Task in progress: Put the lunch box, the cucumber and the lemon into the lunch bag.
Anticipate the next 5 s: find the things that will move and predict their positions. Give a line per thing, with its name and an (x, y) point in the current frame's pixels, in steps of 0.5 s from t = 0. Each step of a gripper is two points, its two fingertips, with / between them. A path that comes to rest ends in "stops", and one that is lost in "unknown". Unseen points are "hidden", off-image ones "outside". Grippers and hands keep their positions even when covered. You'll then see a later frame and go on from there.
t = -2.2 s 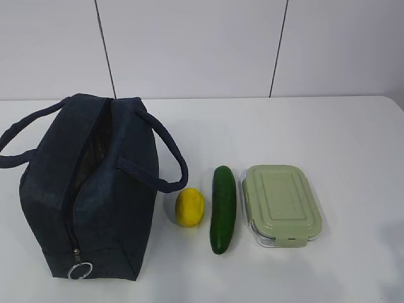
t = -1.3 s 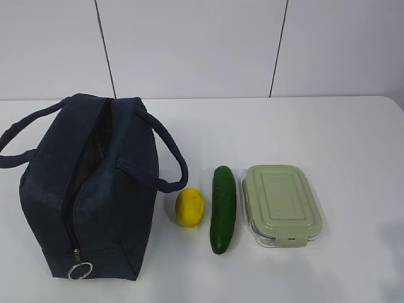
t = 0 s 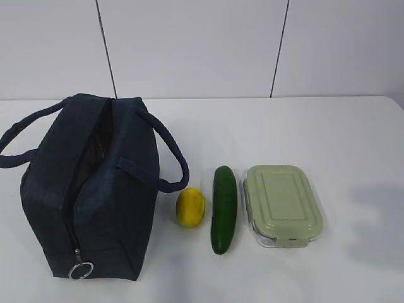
robot's right gripper: outside outside (331, 179)/(353, 179) (352, 129)/(367, 143) (337, 163)/(349, 175) (339, 187)/(349, 199) (331, 188)/(341, 201) (319, 187)/(328, 200) (316, 185)/(325, 198) (304, 185)/(314, 198) (302, 190)/(312, 203)

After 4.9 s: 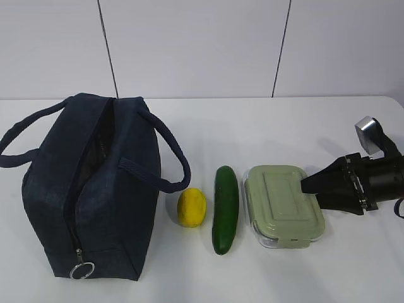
robot's right gripper: (303, 190)/(312, 203) (298, 192)/(308, 205) (295, 198)/(305, 213) (293, 199)/(302, 214) (288, 201)/(298, 215) (289, 201)/(297, 213) (289, 201)/(297, 213) (289, 202)/(297, 213) (292, 202)/(301, 212) stops

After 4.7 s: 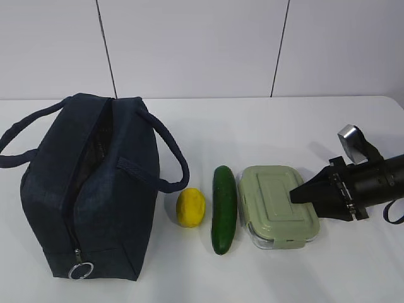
lunch box with green lid: (278, 206) (278, 203) (272, 205) (274, 190) (277, 176) (280, 164) (278, 160) (271, 158) (267, 150) (253, 143) (215, 127)
robot's left gripper: outside outside outside outside outside outside (28, 122)/(42, 115) (47, 138)/(60, 131) (53, 142)/(66, 135) (70, 148)/(77, 145) (77, 146)/(77, 146)
robot's right gripper: (293, 201)/(301, 212) (293, 197)/(302, 209) (286, 196)/(296, 209) (287, 183)/(297, 195) (291, 167)/(301, 180) (294, 155)/(304, 169) (295, 150)/(305, 164) (284, 148)/(294, 162) (285, 138)/(295, 152) (272, 134)/(281, 149) (229, 102)/(239, 120)

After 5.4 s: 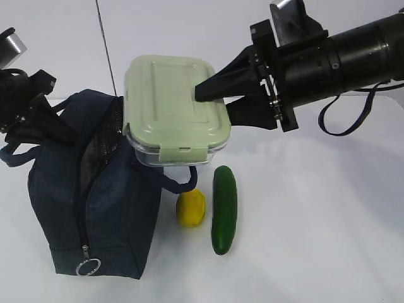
dark blue lunch bag: (97, 185) (97, 184) (102, 184) (107, 184) (112, 184) (94, 185) (79, 190) (80, 186) (80, 182) (90, 186) (106, 191)
lunch box with green lid: (176, 110) (140, 110) (138, 128) (136, 147) (134, 165) (114, 165) (99, 172) (95, 174) (94, 173) hidden (120, 203)
robot's left gripper: (77, 143)/(77, 143) (77, 142)/(77, 142) (77, 141)/(77, 141) (82, 138)/(82, 138) (97, 140)/(97, 140) (97, 139)/(97, 139) (101, 142)/(101, 142) (108, 133)/(108, 133) (111, 129)/(111, 129) (111, 130)/(111, 130) (107, 136)/(107, 136)
robot's right gripper: (195, 97)/(207, 117) (160, 97)/(175, 117) (138, 103)/(153, 123) (154, 136)/(171, 151) (142, 156)/(159, 168) (109, 157)/(127, 168) (98, 162)/(117, 172) (93, 165)/(112, 174) (85, 167)/(104, 176) (78, 168)/(99, 177) (77, 172)/(100, 182)

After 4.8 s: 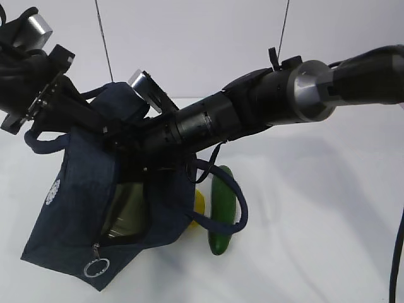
dark blue lunch bag: (110, 192) (100, 191) (90, 189) (79, 188) stops
robot's left gripper: (109, 133)/(109, 133) (90, 134)/(90, 134) (71, 140)/(71, 140) (59, 141)/(59, 141) (59, 141)/(59, 141) (59, 140)/(59, 140) (59, 139)/(59, 139) stops
robot's right gripper: (74, 169)/(97, 179) (83, 171)/(104, 183) (82, 147)/(104, 159) (128, 126)/(153, 133) (192, 140)/(219, 144) (208, 158)/(234, 160) (212, 158)/(238, 158) (209, 173)/(239, 173) (210, 183)/(239, 183) (208, 182)/(237, 183) (210, 183)/(235, 184)

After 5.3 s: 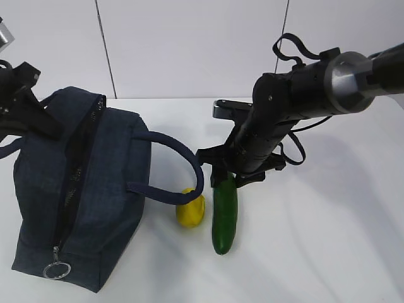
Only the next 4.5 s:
dark blue lunch bag: (81, 188) (81, 188) (81, 188) (82, 187) (86, 186) (89, 185) (93, 184) (92, 184) (91, 184) (86, 185)
green cucumber: (225, 210) (226, 193) (227, 176) (192, 149) (156, 142) (135, 149) (114, 156) (104, 165) hidden hidden
robot's left gripper: (61, 137)/(61, 137) (61, 137)/(61, 137) (61, 137)/(61, 137) (62, 137)/(62, 137) (70, 133)/(70, 133) (71, 132)/(71, 132) (73, 130)/(73, 130) (73, 130)/(73, 130) (73, 131)/(73, 131) (68, 134)/(68, 134)
robot's right gripper: (212, 183)/(233, 184) (215, 188)/(235, 188) (213, 165)/(233, 164) (187, 115)/(209, 118) (112, 69)/(134, 83) (94, 103)/(116, 115) (110, 117)/(131, 127) (103, 126)/(122, 137) (84, 126)/(111, 140) (97, 107)/(126, 115)

